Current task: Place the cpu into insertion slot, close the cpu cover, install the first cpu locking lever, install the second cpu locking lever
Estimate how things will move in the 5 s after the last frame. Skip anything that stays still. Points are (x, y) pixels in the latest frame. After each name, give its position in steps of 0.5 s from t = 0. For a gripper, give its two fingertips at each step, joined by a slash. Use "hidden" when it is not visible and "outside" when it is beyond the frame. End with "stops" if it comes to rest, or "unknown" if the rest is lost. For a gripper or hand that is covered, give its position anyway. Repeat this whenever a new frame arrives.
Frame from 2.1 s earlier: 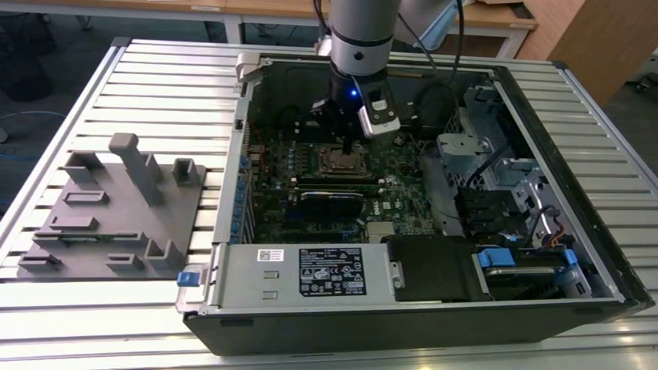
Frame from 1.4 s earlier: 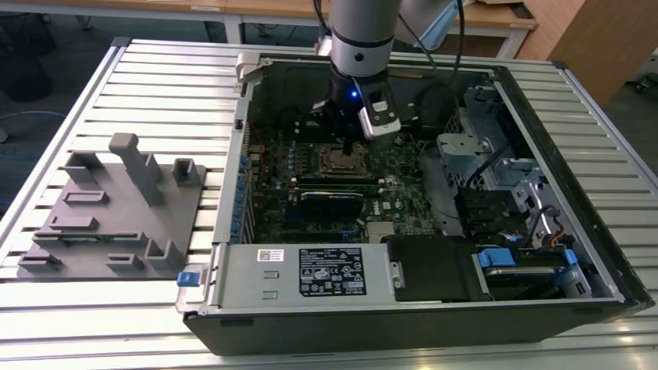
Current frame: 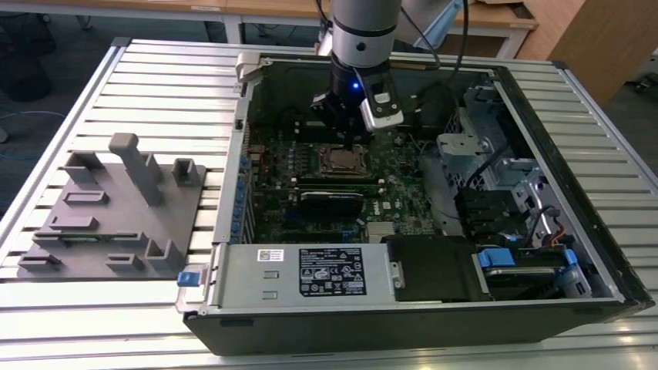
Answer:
gripper: (349, 152)/(349, 152) (349, 153)/(349, 153) (350, 152)/(350, 151) (350, 150)/(350, 150) (350, 152)/(350, 152) (350, 153)/(350, 153) (351, 155)/(351, 155) (352, 162)/(352, 162) (352, 169)/(352, 169) stops

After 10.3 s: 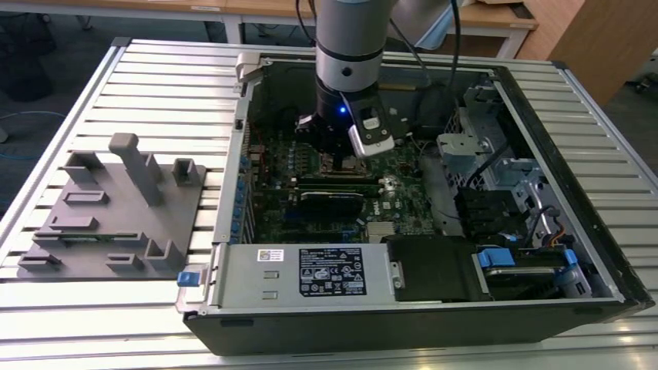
gripper: (340, 172)/(339, 172) (339, 173)/(339, 173) (339, 173)/(338, 173) (334, 174)/(334, 174) (333, 175)/(333, 175) (333, 176)/(333, 176) (332, 175)/(332, 175) (330, 176)/(329, 176) stops

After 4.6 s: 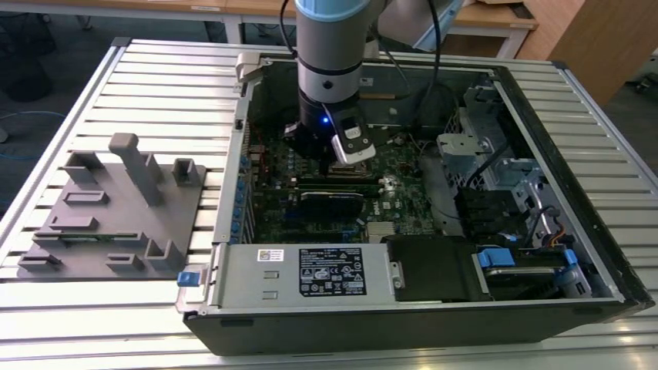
gripper: (326, 177)/(326, 177) (325, 178)/(325, 178) (325, 175)/(325, 175) (325, 174)/(325, 174) (325, 173)/(325, 173) (325, 168)/(325, 168) (326, 162)/(326, 162) (327, 157)/(326, 157) (328, 155)/(328, 155) (335, 155)/(335, 155) (336, 158)/(336, 158)

